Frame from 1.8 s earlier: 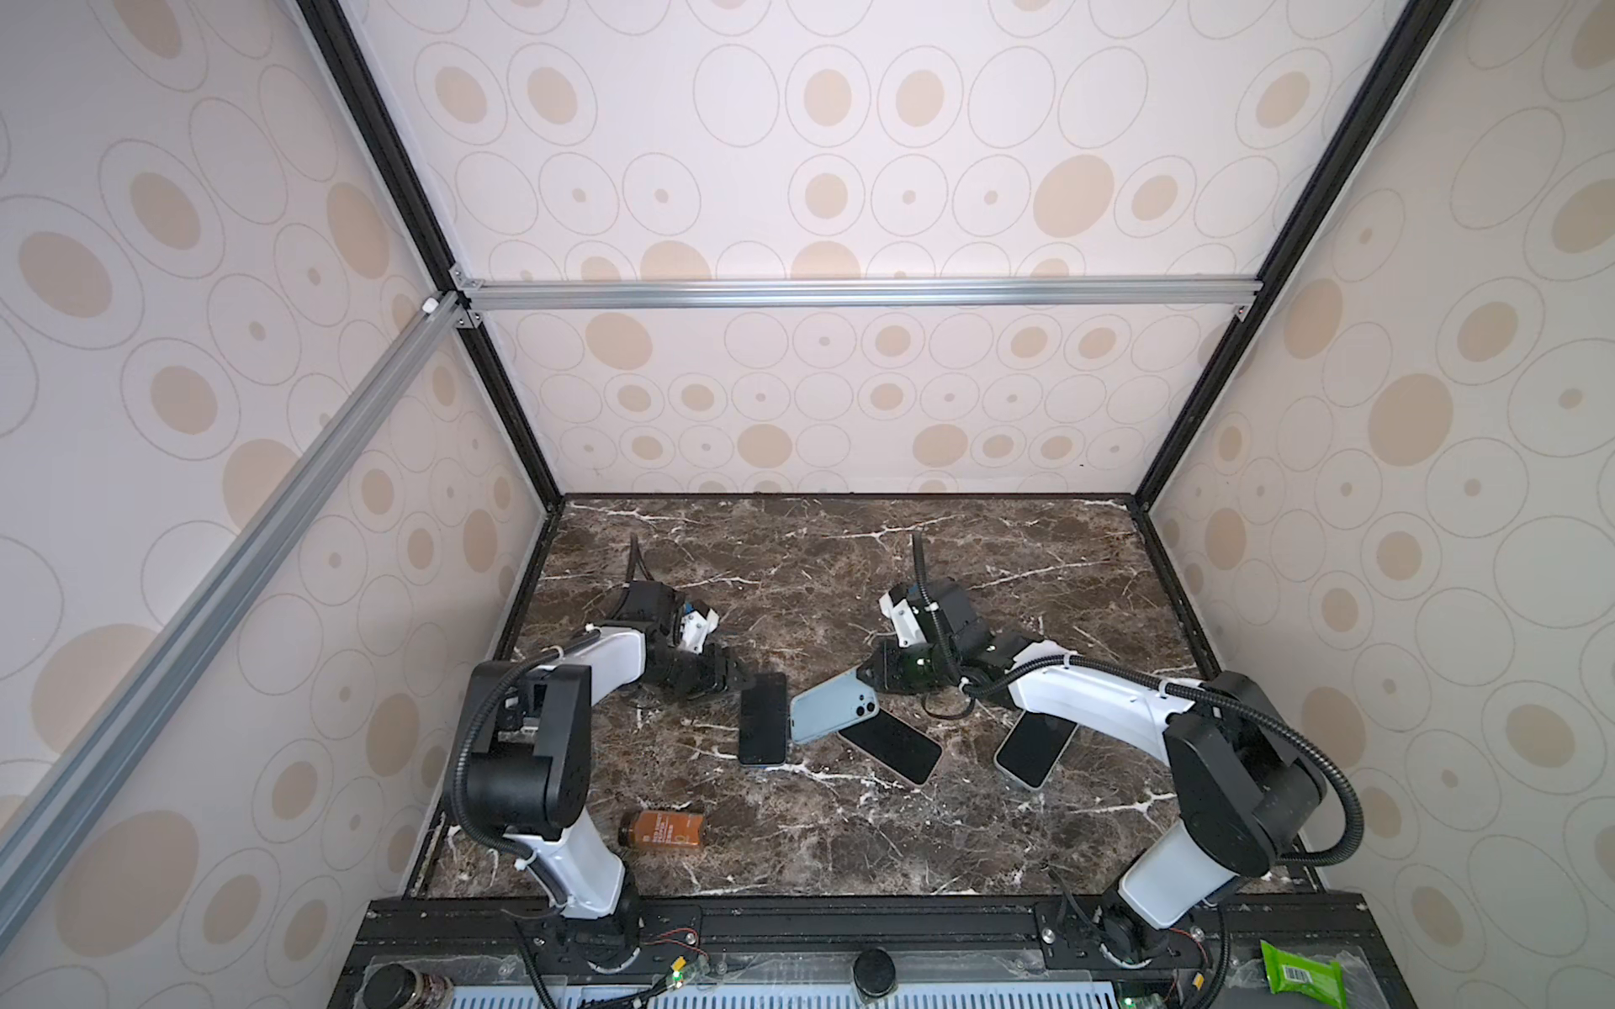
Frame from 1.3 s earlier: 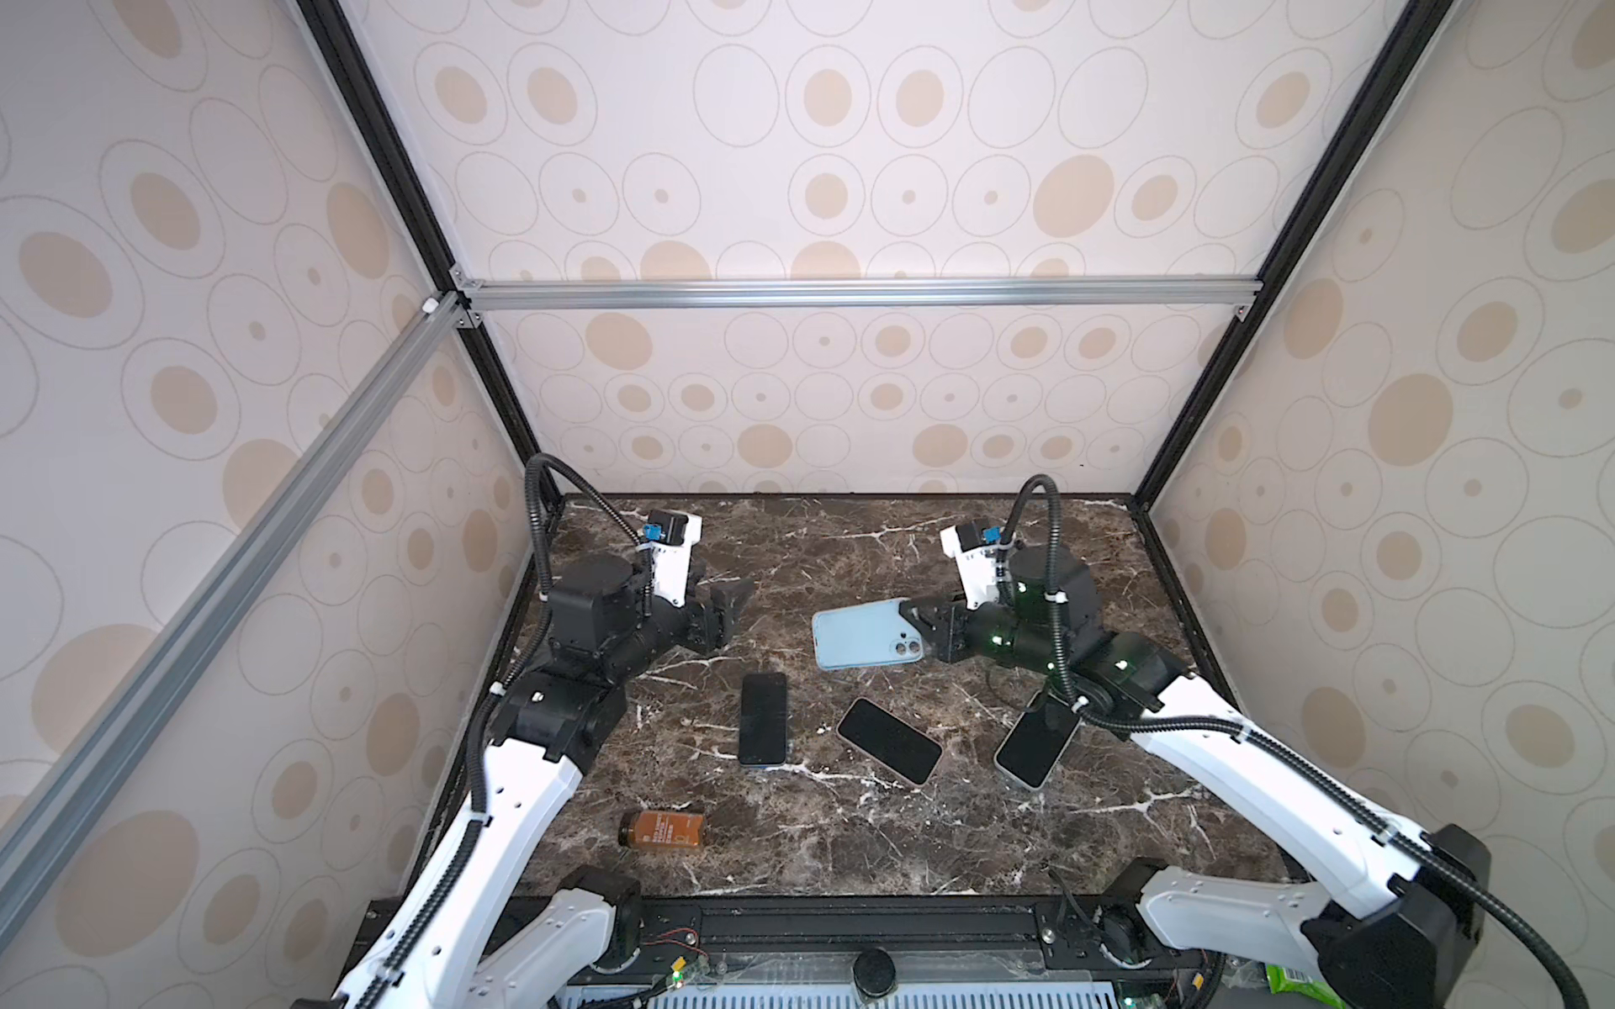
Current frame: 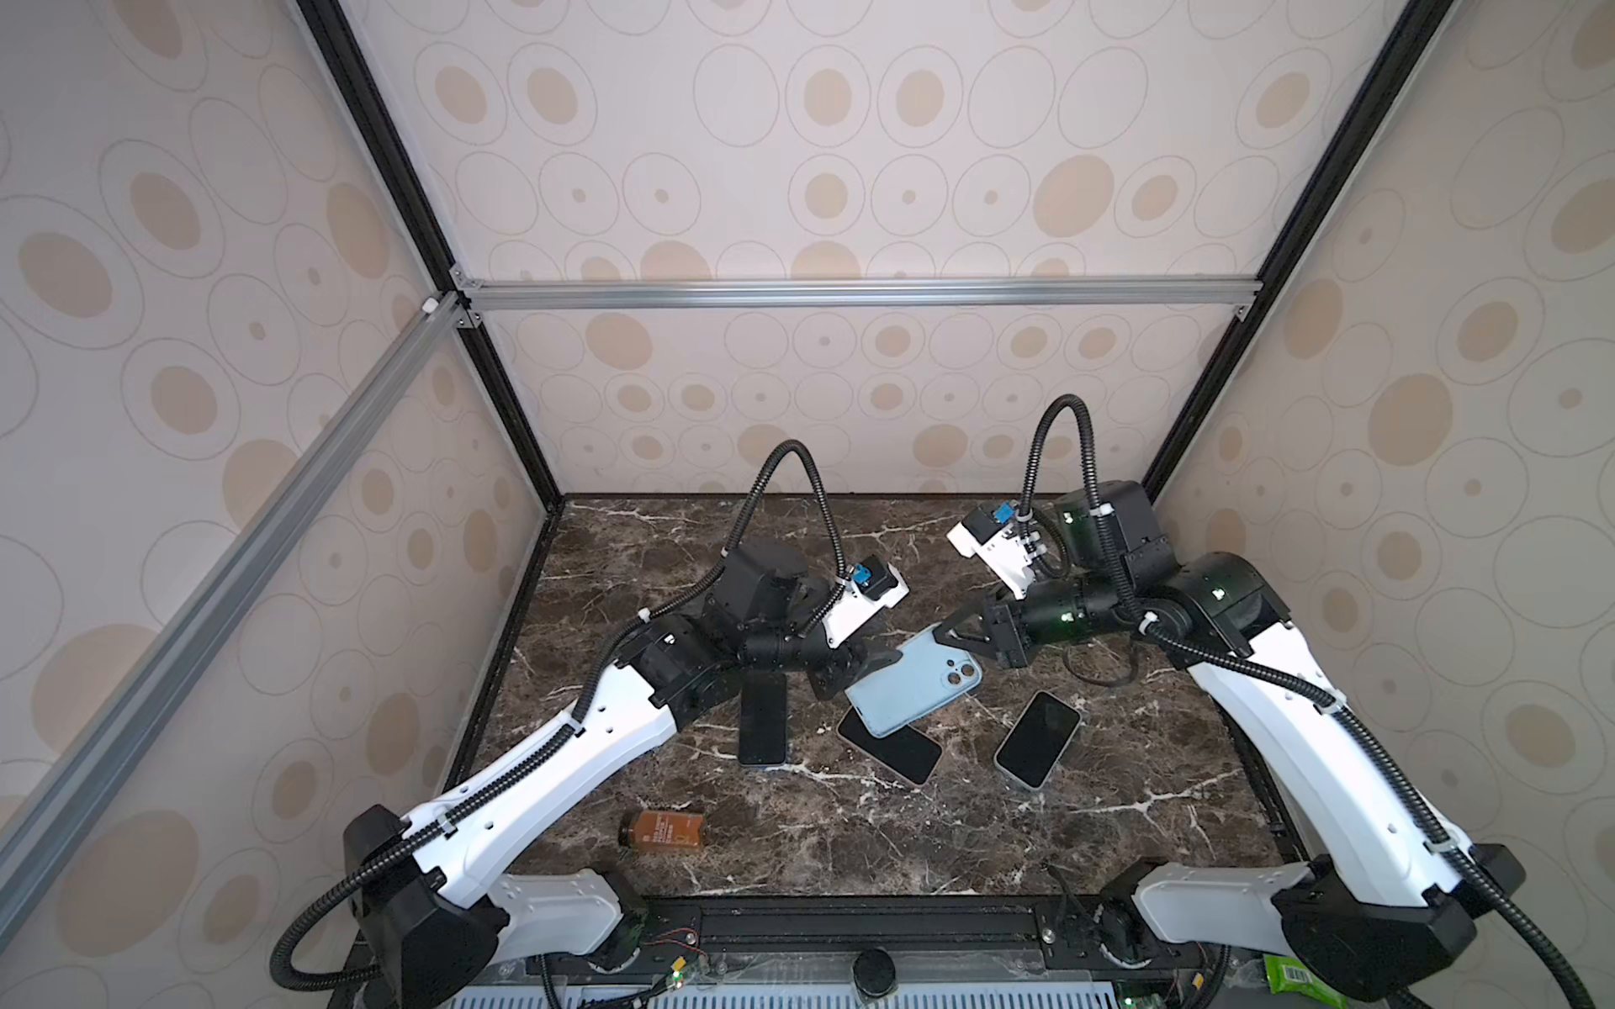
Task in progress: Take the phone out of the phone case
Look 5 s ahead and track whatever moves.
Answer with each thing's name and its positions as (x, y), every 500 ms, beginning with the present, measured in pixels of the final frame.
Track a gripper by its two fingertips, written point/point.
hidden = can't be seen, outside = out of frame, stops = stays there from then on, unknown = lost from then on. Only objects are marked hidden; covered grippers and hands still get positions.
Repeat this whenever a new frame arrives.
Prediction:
light blue phone case: (913, 681) (916, 681) (893, 643) (828, 609) (784, 609) (773, 614) (767, 619) (765, 623) (765, 623) hidden (765, 623)
robot's left gripper: (889, 634)/(901, 657) (898, 656)/(899, 658) (876, 619)/(876, 619) (788, 596)/(788, 596) (763, 611)/(763, 611) (751, 613)/(751, 613) (744, 620)/(744, 620) (740, 623)/(752, 620) (736, 592)/(781, 586) (860, 660)/(912, 680) (952, 692)/(1009, 724)
robot's right gripper: (937, 634)/(939, 632) (937, 635)/(939, 632) (922, 615)/(944, 600) (884, 605)/(920, 601) (824, 617)/(861, 618) (796, 612)/(833, 613) (797, 624)/(833, 624) (799, 629)/(835, 627) (851, 652)/(893, 643) (996, 707)/(1057, 717) (1039, 715)/(1101, 745)

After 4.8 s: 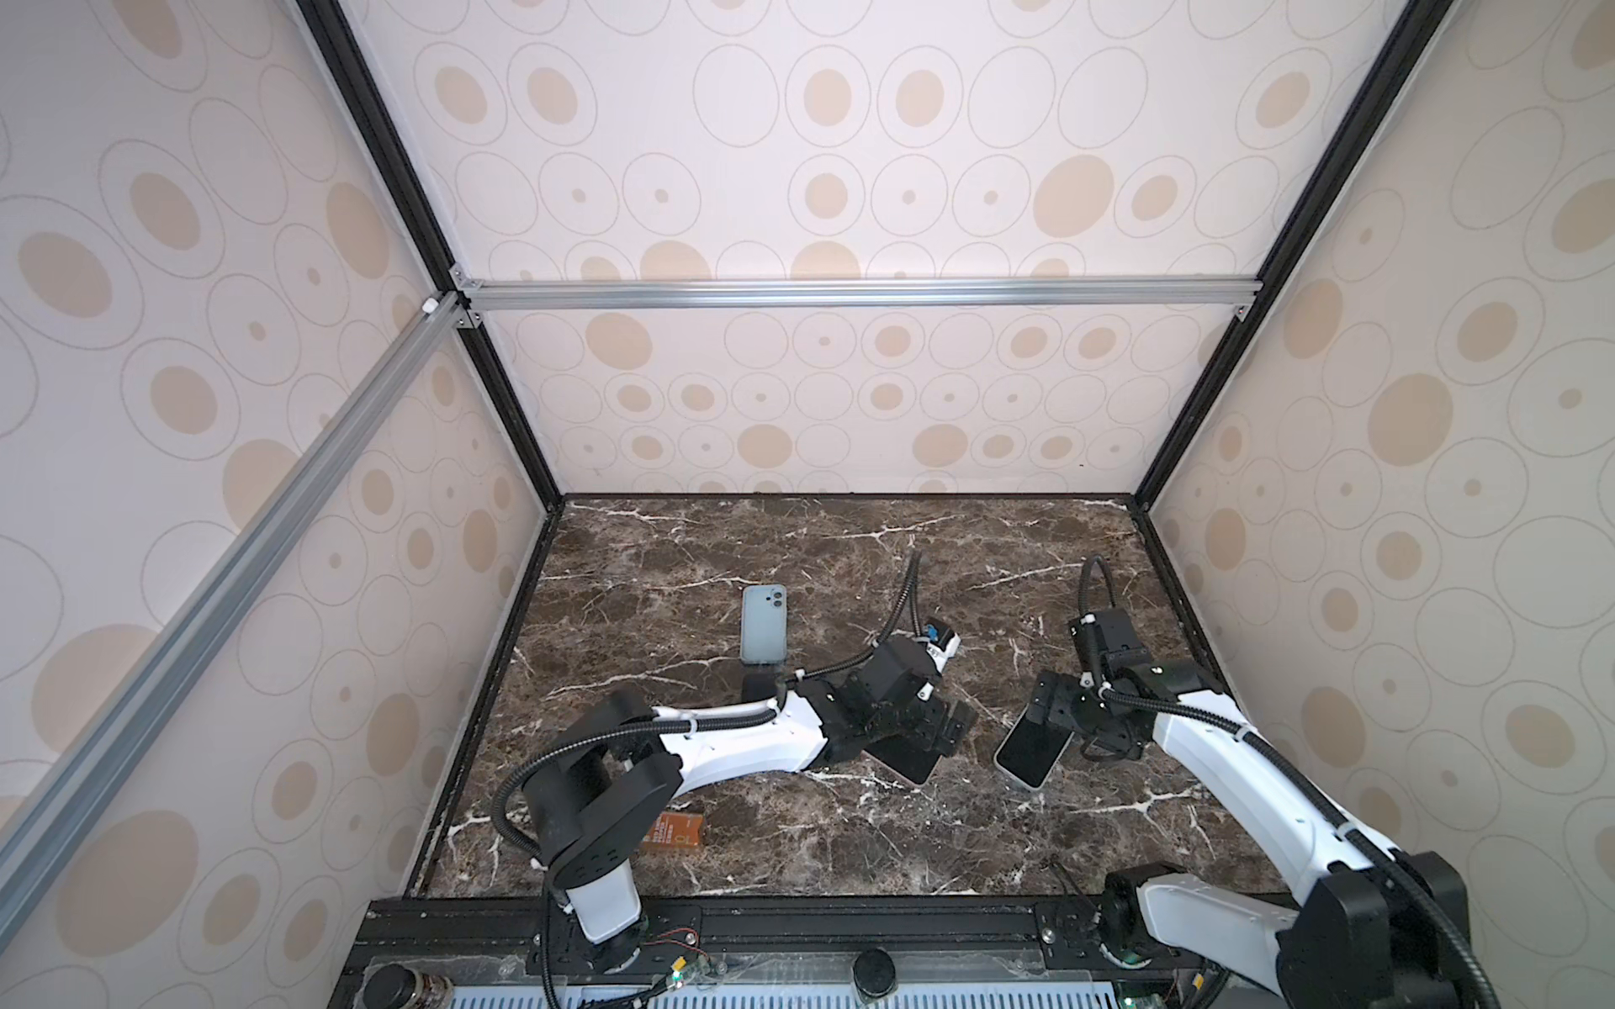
black phone in pale case: (1037, 739) (1040, 739) (1042, 739) (1042, 739) (1040, 741) (1037, 736) (1029, 728) (1028, 724) (1030, 723) (1023, 701) (1001, 646)
robot's left gripper: (924, 686)/(979, 715) (971, 696)/(1028, 730) (971, 698)/(1028, 731) (971, 698)/(1027, 731) (962, 700)/(1017, 729) (987, 710)/(1033, 729) (987, 732)/(1022, 740) (1006, 734)/(1028, 737) (1010, 733)/(1021, 735) (1015, 723)/(1019, 723) (989, 653)/(994, 655)
robot's right gripper: (1037, 708)/(1102, 734) (1030, 701)/(1088, 733) (1023, 700)/(1078, 732) (1022, 707)/(1075, 737) (1026, 709)/(1069, 733) (1025, 695)/(1060, 725) (1020, 688)/(1050, 719) (1020, 688)/(1045, 723) (1024, 691)/(1046, 730) (1030, 673)/(1058, 722) (1080, 608)/(1124, 637)

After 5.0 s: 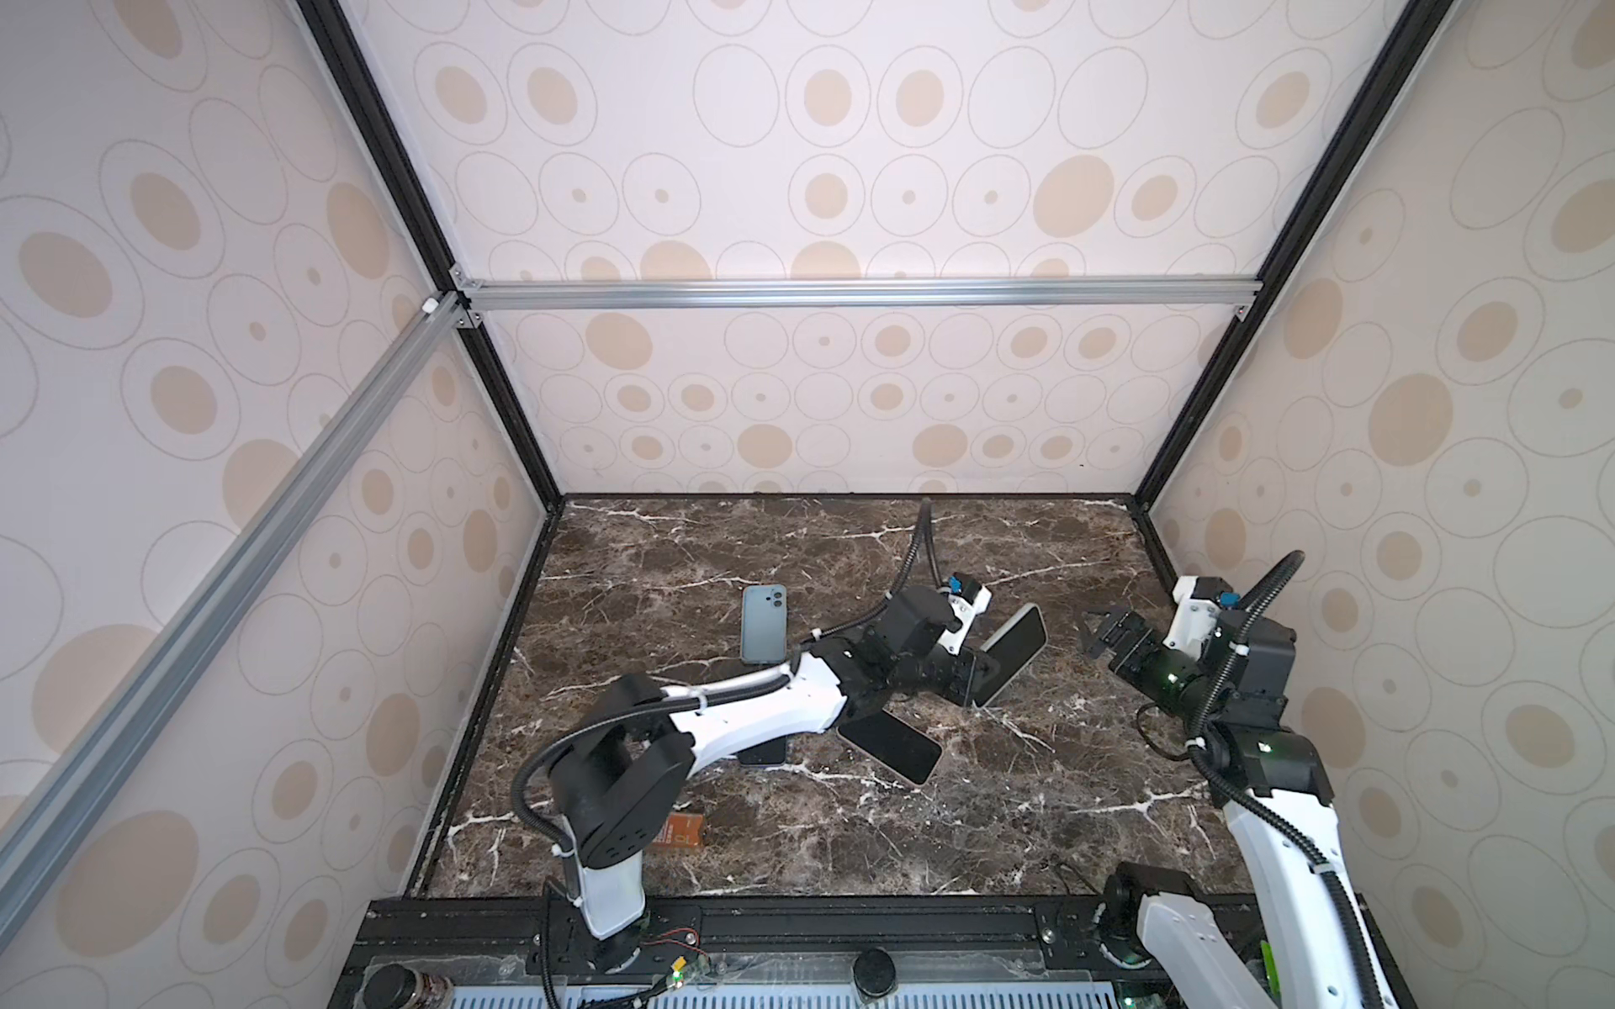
black phone in pale case: (1007, 653) (943, 587) (918, 615) (922, 640) (926, 645) (928, 645) (919, 637) (901, 614) (901, 582) (894, 558) (900, 556)
robot's left gripper: (992, 662)/(997, 664) (908, 598)/(912, 601) (890, 630)/(892, 635) (896, 653)/(896, 660) (897, 655)/(898, 662) (894, 651)/(895, 657) (887, 644)/(888, 650) (873, 632)/(875, 638) (875, 605)/(877, 611) (876, 578)/(877, 581) (883, 584)/(883, 588)
robot's right gripper: (1080, 609)/(1124, 640) (1050, 574)/(1073, 573) (997, 597)/(1000, 562) (961, 642)/(950, 602) (946, 631)/(940, 614) (943, 615)/(940, 607) (936, 599)/(932, 594) (948, 571)/(944, 557) (986, 600)/(995, 568) (931, 606)/(932, 578) (908, 597)/(905, 585)

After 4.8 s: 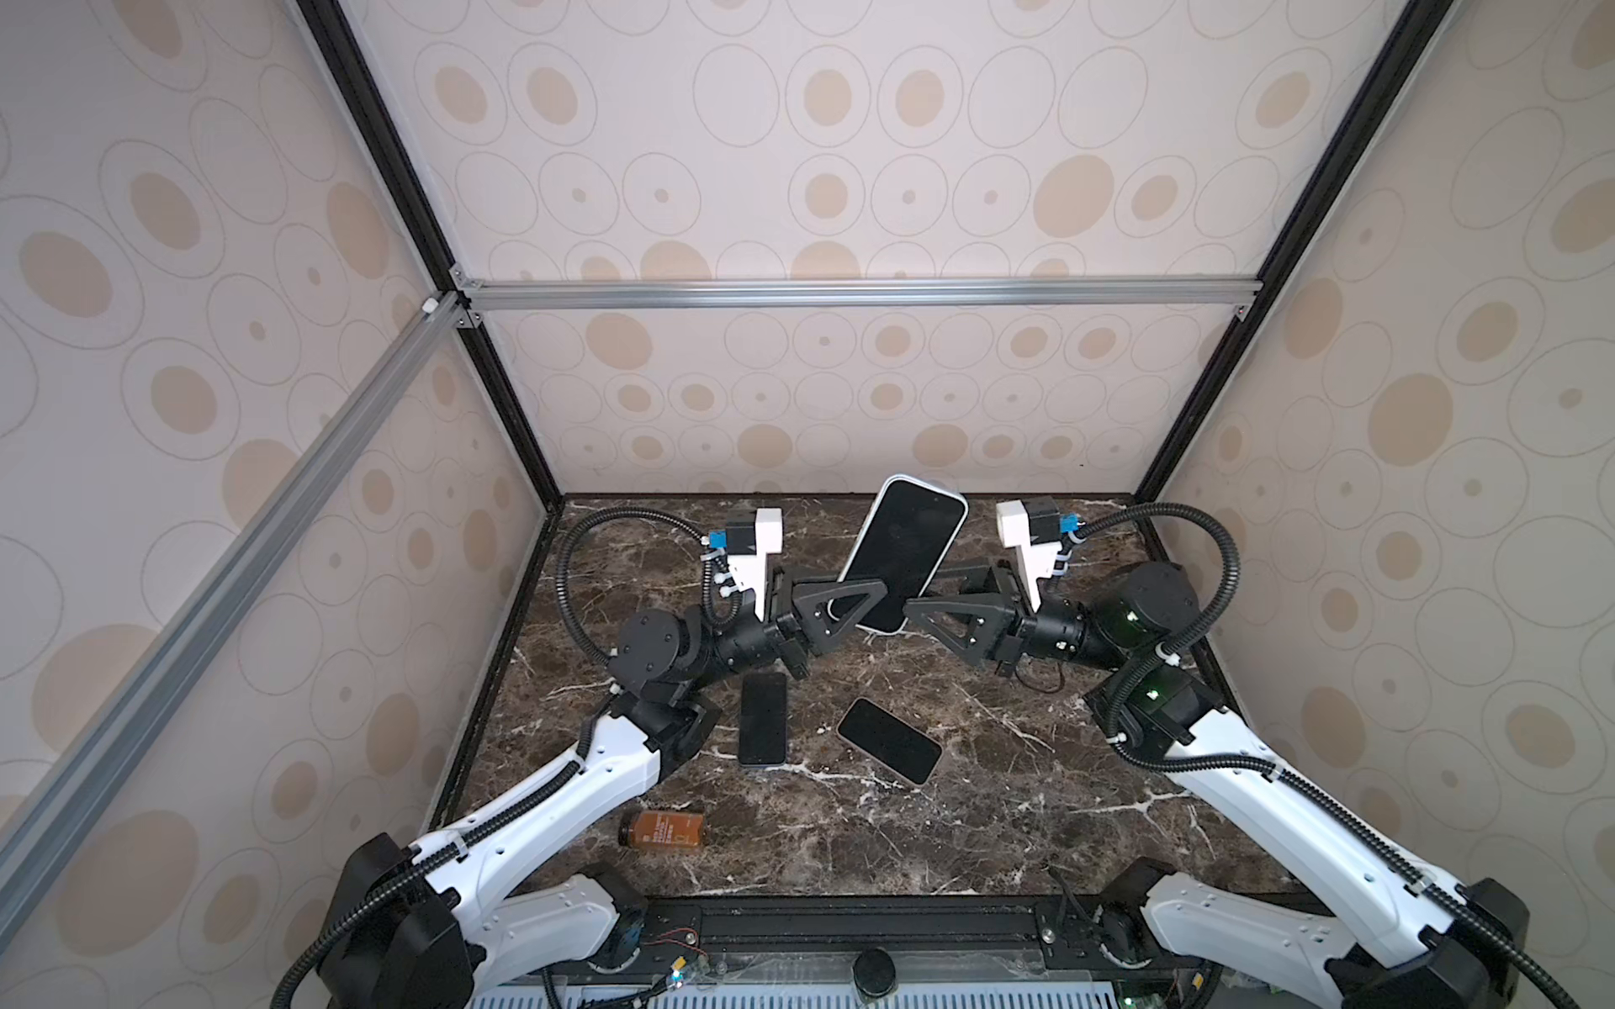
black phone in pale case: (898, 555) (903, 557) (908, 568) (913, 579) (915, 580) (917, 580) (918, 580) (918, 578) (947, 578) stops
robot's left gripper: (882, 582)/(882, 586) (883, 586)/(884, 590) (879, 582)/(880, 588) (881, 583)/(882, 588) (880, 574)/(880, 578) (883, 579)/(883, 583) (886, 581)/(886, 585) (886, 581)/(886, 586) (851, 516)/(881, 570) (881, 543)/(922, 605) (910, 556)/(941, 605)
robot's right gripper: (908, 608)/(905, 584) (906, 592)/(906, 588) (920, 614)/(920, 610) (921, 633)/(919, 606) (905, 647)/(903, 628) (902, 651)/(900, 632) (906, 641)/(904, 627) (904, 633)/(904, 628) (935, 623)/(937, 618) (956, 619)/(959, 614) (951, 626)/(954, 621)

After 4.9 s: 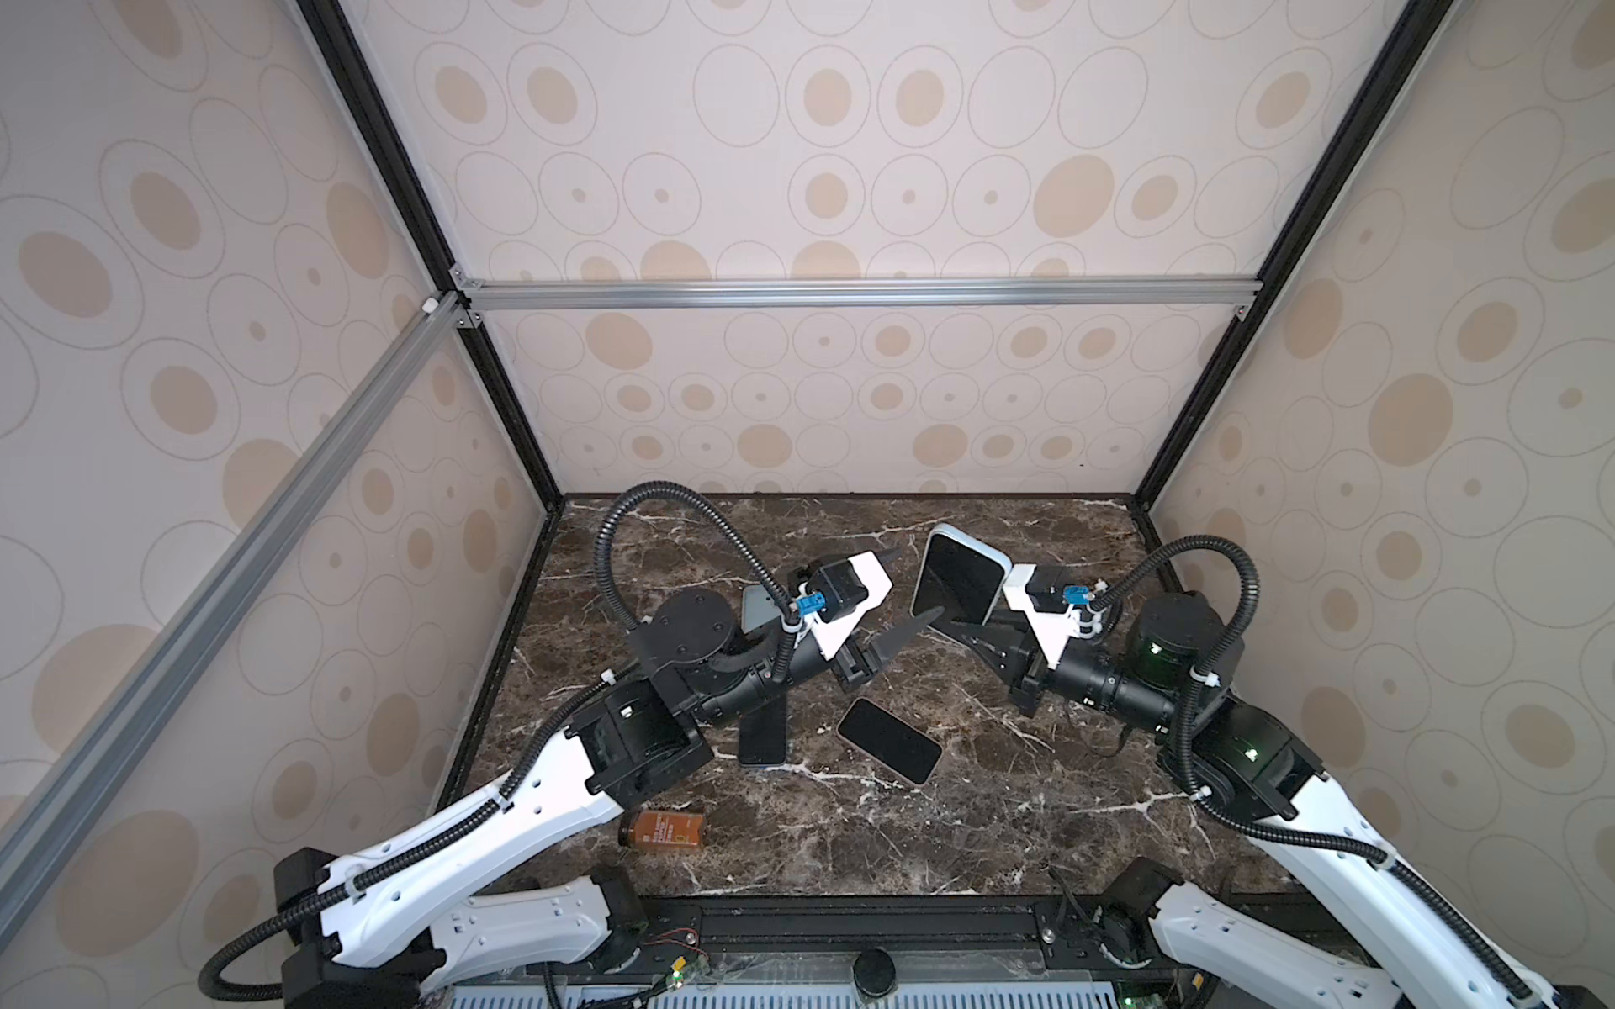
black phone in pale case: (956, 585) (953, 594) (953, 599) (955, 600) (959, 596) (959, 593) (956, 598) (954, 608) (951, 616) stops
robot's left gripper: (907, 556)/(939, 607) (924, 561)/(945, 593) (928, 560)/(949, 592) (929, 554)/(950, 582) (931, 547)/(955, 580) (929, 545)/(950, 571) (935, 550)/(951, 570) (936, 551)/(950, 570) (932, 565)/(946, 582) stops
robot's right gripper: (952, 624)/(956, 619) (949, 635)/(952, 629) (947, 639)/(949, 634) (951, 639)/(954, 633) (952, 639)/(954, 633) (957, 632)/(961, 627) (952, 638)/(955, 633) (950, 642)/(952, 637) (948, 657)/(951, 651) stops

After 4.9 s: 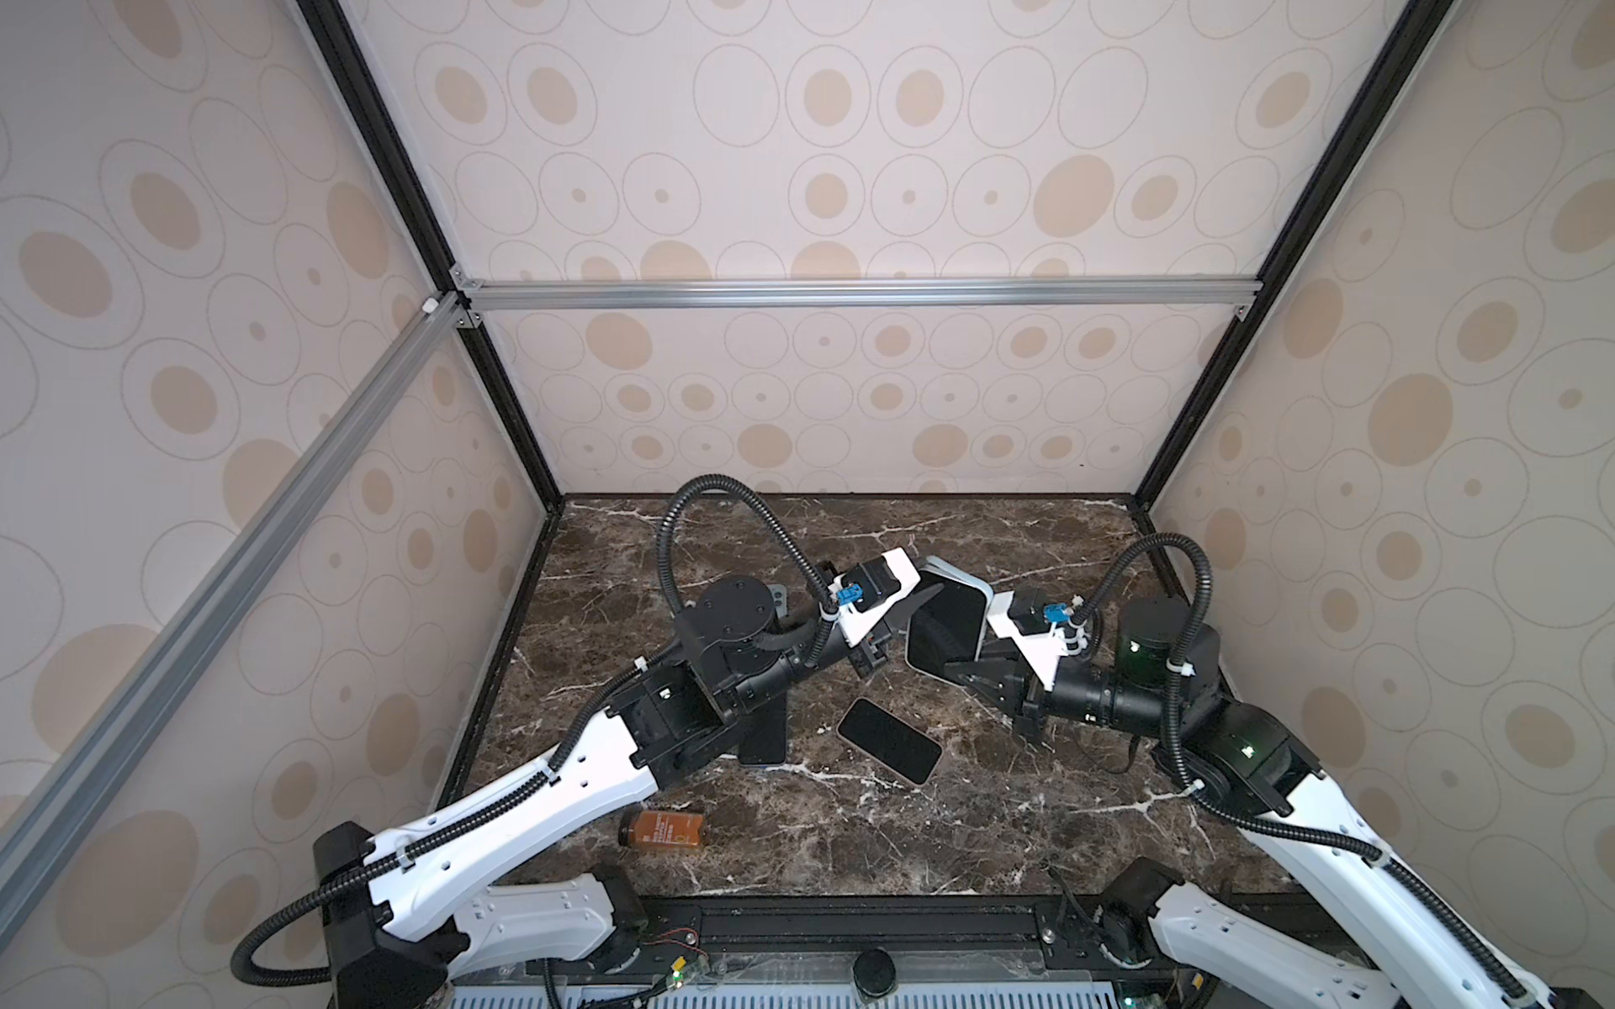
black phone in pale case: (946, 623) (948, 625) (952, 630) (949, 643) (927, 646) (913, 639) (907, 635) (890, 643) (892, 667) (900, 676) (900, 677)
robot's left gripper: (933, 572)/(946, 592) (935, 575)/(944, 594) (943, 584)/(952, 605) (951, 621)/(954, 641) (945, 657)/(943, 680) (931, 631)/(931, 650) (925, 631)/(925, 635) (908, 633)/(909, 637) (914, 672)/(914, 676) stops
robot's right gripper: (946, 667)/(948, 661) (946, 666)/(948, 660) (952, 669)/(954, 663) (953, 682)/(955, 675) (940, 684)/(941, 678) (915, 663)/(915, 656) (923, 673)/(924, 659) (994, 639)/(1007, 618) (949, 648)/(958, 613) (916, 654)/(923, 627) (915, 649)/(925, 624)

